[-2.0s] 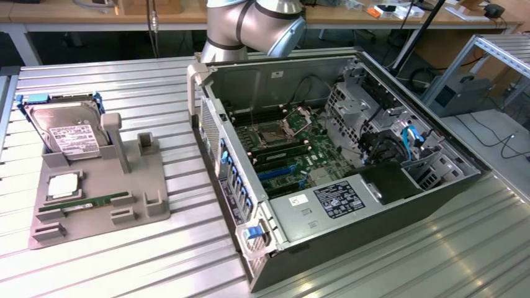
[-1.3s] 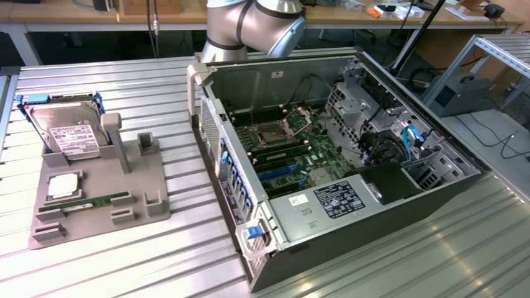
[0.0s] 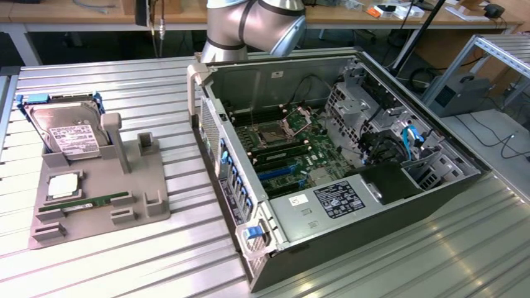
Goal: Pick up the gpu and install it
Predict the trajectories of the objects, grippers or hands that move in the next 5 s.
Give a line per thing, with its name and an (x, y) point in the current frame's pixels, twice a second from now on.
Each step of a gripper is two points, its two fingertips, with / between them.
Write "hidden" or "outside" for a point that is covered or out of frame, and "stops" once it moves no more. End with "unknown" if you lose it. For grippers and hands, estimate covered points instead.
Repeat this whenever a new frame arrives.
graphics card with black fan: (143, 7) (153, 9) (163, 10) (172, 11) (186, 12) (196, 12) (207, 13) (218, 13) (226, 14) (234, 14) (241, 14)

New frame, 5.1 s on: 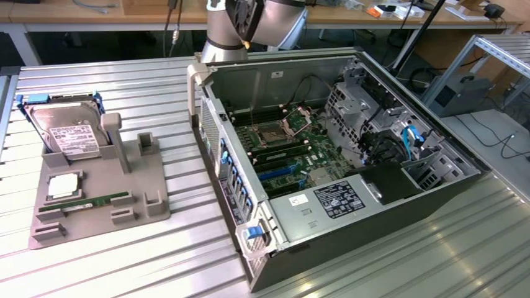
graphics card with black fan: (243, 14) (251, 16) (256, 18) (272, 21) (281, 21) (287, 24) (292, 29) (297, 35) (300, 41) (302, 45) (304, 50)
gripper: outside outside (320, 3)/outside (329, 5)/(319, 3) (341, 6)/(330, 5) (341, 8)/(331, 7) (348, 14)/(339, 13) (354, 22)/(344, 21) (356, 29)/(346, 28) (357, 35)/(347, 34) (358, 40)/(349, 40)

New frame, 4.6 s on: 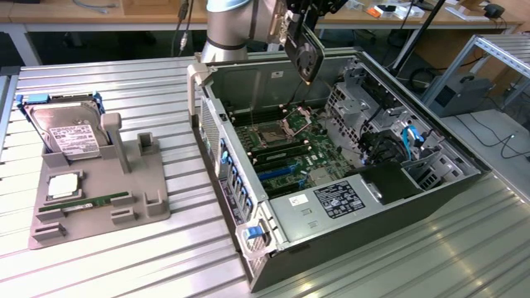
graphics card with black fan: (302, 46) (304, 51) (305, 55) (306, 59) (306, 62) (307, 66) (307, 70) (306, 71) (305, 73) stops
gripper: (357, 36)/(348, 35) (358, 41)/(349, 41) (360, 45)/(351, 45) (361, 48)/(352, 48) (363, 52)/(354, 51) (363, 55)/(355, 54) (362, 58)/(354, 58) (361, 61)/(353, 61) (360, 63)/(352, 63) stops

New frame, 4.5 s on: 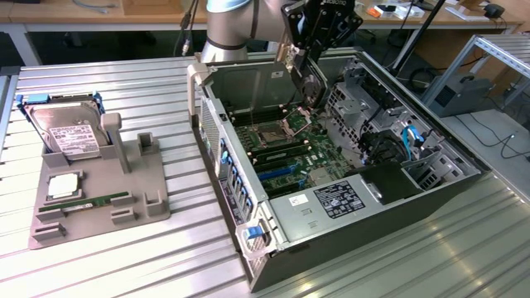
graphics card with black fan: (305, 75) (306, 77) (307, 79) (309, 81) (311, 83) (315, 85) (319, 87) (322, 88) (324, 89) (327, 91) (329, 93)
gripper: (360, 65)/(351, 65) (359, 67)/(351, 67) (358, 69)/(350, 69) (360, 73)/(352, 73) (365, 76)/(357, 76) (369, 78)/(362, 78) (373, 80)/(365, 80) (375, 81)/(368, 81) (377, 82)/(370, 83) (379, 84)/(372, 84) (383, 86)/(376, 87)

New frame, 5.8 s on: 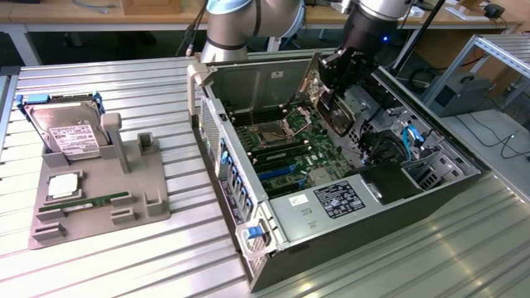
graphics card with black fan: (330, 104) (329, 105) (329, 107) (328, 108) (327, 109) (327, 110) (328, 111) stops
gripper: (384, 102)/(378, 102) (385, 106)/(379, 106) (385, 106)/(379, 107) (384, 106)/(380, 108) (384, 107)/(381, 110) (384, 107)/(382, 111) (383, 108)/(383, 112) (383, 108)/(384, 113) stops

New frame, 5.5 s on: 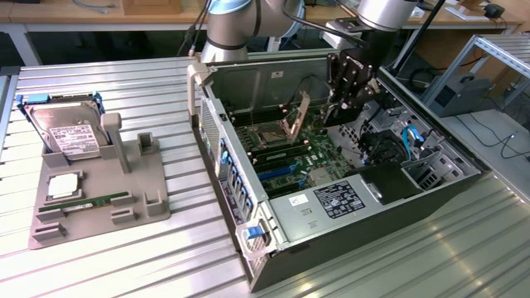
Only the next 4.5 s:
graphics card with black fan: (326, 116) (323, 115) (320, 115) (318, 115) (315, 114) (314, 115) (312, 116) (310, 117) stops
gripper: (383, 110)/(388, 115) (379, 105)/(383, 111) (376, 106)/(380, 111) (370, 108)/(375, 114) (368, 109)/(373, 114) (367, 109)/(372, 115) (366, 110)/(371, 116) (363, 111)/(368, 117) (361, 112)/(366, 117) (359, 112)/(363, 118)

